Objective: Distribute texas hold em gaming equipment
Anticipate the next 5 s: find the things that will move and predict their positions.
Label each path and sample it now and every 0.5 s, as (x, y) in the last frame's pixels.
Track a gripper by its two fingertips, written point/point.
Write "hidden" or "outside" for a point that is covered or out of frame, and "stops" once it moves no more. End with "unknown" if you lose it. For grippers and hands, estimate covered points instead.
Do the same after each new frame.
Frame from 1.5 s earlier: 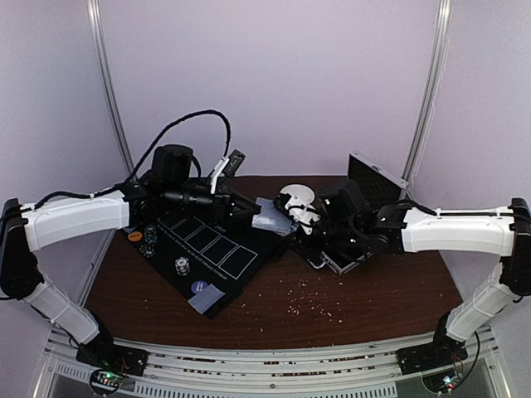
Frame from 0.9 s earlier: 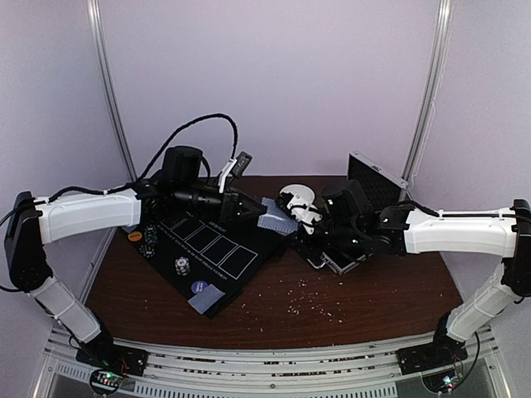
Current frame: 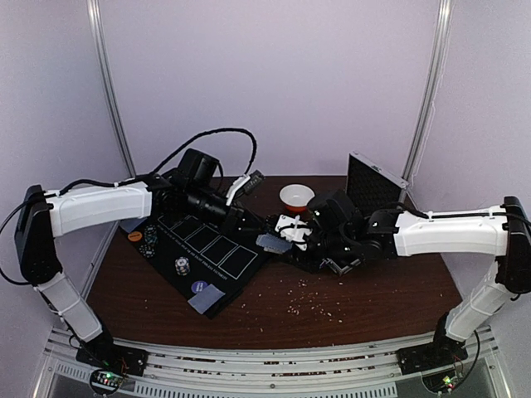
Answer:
blue-backed card deck: (275, 240) (275, 240) (275, 240) (275, 239) (275, 239) (275, 239) (276, 238) (277, 237) (277, 237) (279, 235) (283, 229)
blue-backed playing card: (274, 238) (273, 238) (273, 238) (273, 235) (274, 233) (274, 232) (273, 232) (273, 231) (271, 231) (266, 219) (221, 216)
left gripper: (271, 223)/(266, 231) (271, 223)/(266, 233) (271, 224)/(265, 235) (268, 223)/(263, 231) (266, 224)/(264, 229) (266, 226)/(264, 230) (263, 228)/(262, 232) (263, 231)/(261, 235) (260, 228)/(258, 232) (255, 217)/(253, 222) (212, 222)/(211, 227)
right gripper: (270, 221)/(278, 245) (269, 221)/(278, 245) (269, 221)/(278, 245) (269, 221)/(278, 245) (270, 221)/(279, 245) (270, 221)/(279, 245) (270, 221)/(279, 245) (270, 221)/(280, 245) (270, 221)/(280, 245) (273, 217)/(281, 242) (278, 213)/(285, 237)

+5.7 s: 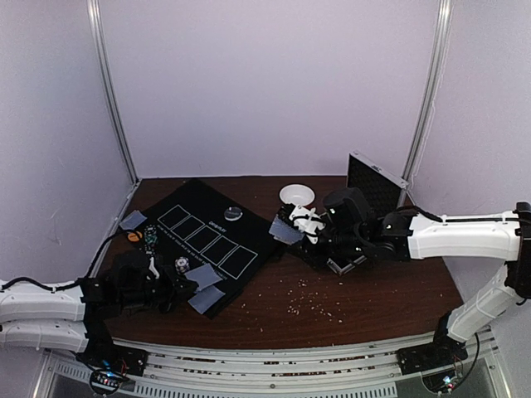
blue-backed card deck: (287, 230) (288, 230) (289, 230) (290, 231) (290, 231) (290, 231) (286, 235) (276, 233) (271, 234) stops
blue-backed playing card: (202, 277) (203, 284) (203, 292) (203, 297) (204, 296) stops
playing card with three black pips: (286, 229) (287, 229) (289, 229) (290, 230) (290, 230) (289, 230) (285, 234) (275, 231) (270, 232) (265, 230) (261, 223)
left gripper: (197, 283)/(197, 288) (193, 287)/(192, 294) (188, 290)/(187, 301) (186, 292)/(184, 307) (197, 284)/(187, 311) (208, 278)/(189, 309) (192, 249)/(182, 270) (247, 202)/(241, 216) (260, 215)/(253, 225) (260, 217)/(255, 223) (250, 211)/(249, 216)
right gripper: (282, 213)/(290, 238) (283, 213)/(291, 238) (284, 214)/(292, 239) (285, 214)/(293, 239) (285, 214)/(293, 239) (284, 214)/(293, 239) (280, 219)/(289, 243) (270, 217)/(279, 241) (264, 215)/(274, 240) stops

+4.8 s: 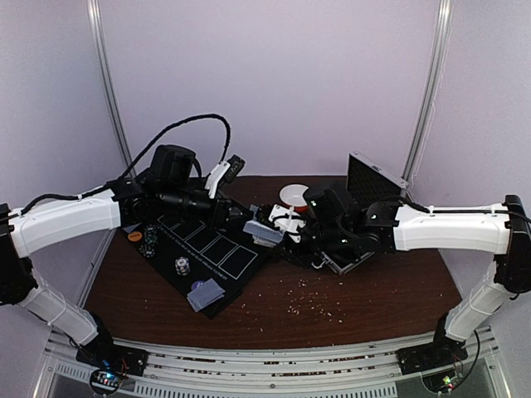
blue-backed card deck: (268, 235) (268, 235) (269, 233) (270, 231) (273, 231) (276, 232) (277, 233) (278, 234) (280, 234) stops
playing card with three black pips: (263, 226) (257, 218) (245, 204) (197, 184) (168, 177) hidden hidden hidden hidden (176, 216) (175, 216)
court playing card: hidden (268, 233) (269, 231) (270, 230) (273, 230) (276, 231) (277, 231) (278, 232) stops
left gripper: (254, 213)/(252, 218) (244, 208)/(243, 213) (229, 196)/(228, 200) (187, 179)/(186, 183) (170, 179)/(165, 182) (171, 201)/(166, 202) (174, 222)/(169, 223) (173, 225)/(168, 226) (178, 217)/(168, 219) (188, 200)/(171, 200) (184, 212)/(168, 210)
right gripper: (261, 214)/(271, 240) (261, 214)/(271, 240) (261, 212)/(272, 239) (263, 210)/(273, 237) (265, 211)/(276, 237) (268, 212)/(279, 238) (269, 212)/(280, 239) (270, 213)/(281, 239) (272, 214)/(283, 240) stops

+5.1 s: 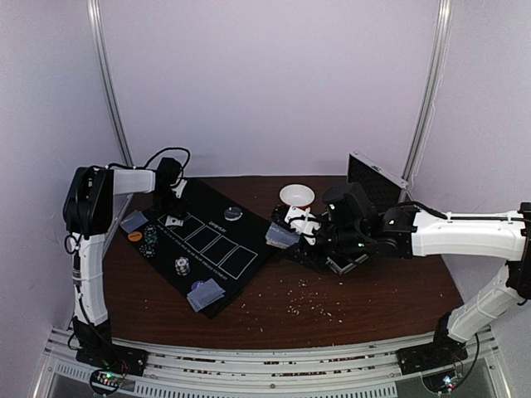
left gripper: (183, 216)/(167, 213) (179, 217)/(162, 215) (176, 219)/(159, 219) (177, 221)/(160, 221) (179, 221)/(163, 221) (182, 188)/(170, 194) (185, 192)/(173, 199) (188, 221)/(175, 225) (184, 221)/(171, 225) (183, 217)/(171, 221) (220, 204)/(210, 214)

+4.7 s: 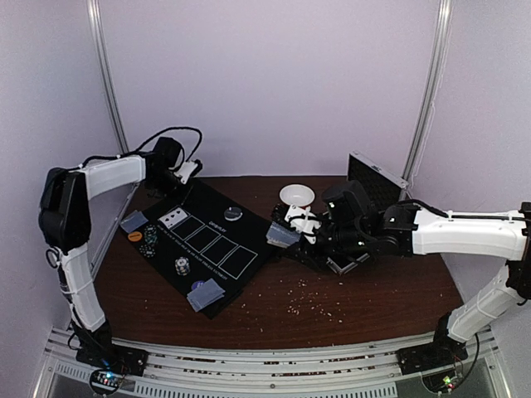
blue-backed card deck: (284, 234) (278, 230) (273, 231) (274, 231) (275, 230) (276, 230) (278, 230) (280, 229) stops
court playing card: (283, 232) (278, 228) (272, 229) (272, 227) (263, 221) (254, 214) (236, 197) hidden hidden hidden hidden
left gripper: (187, 197)/(177, 204) (252, 211)/(242, 224) (273, 219)/(265, 227) (271, 220)/(268, 224) (259, 213)/(257, 218) (247, 207)/(245, 211) (222, 193)/(220, 197) (203, 205)/(199, 208) (189, 218)/(183, 220) (186, 232)/(180, 233) (183, 237)/(176, 238)
right gripper: (276, 214)/(287, 240) (272, 209)/(281, 236) (266, 208)/(276, 236) (267, 207)/(277, 236) (268, 208)/(278, 235) (270, 209)/(280, 235) (273, 209)/(282, 235) (275, 208)/(284, 235) stops

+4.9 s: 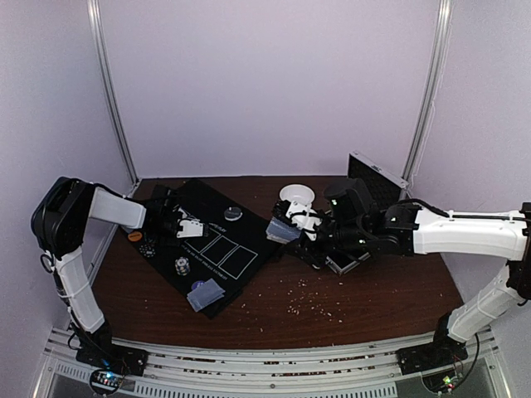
left gripper: (182, 240)/(175, 241) (189, 226)/(178, 227) (196, 211)/(182, 214) (197, 228)/(181, 226) (197, 230)/(182, 227) (197, 228)/(182, 226) (195, 227)/(179, 225) (194, 228)/(179, 226) stops

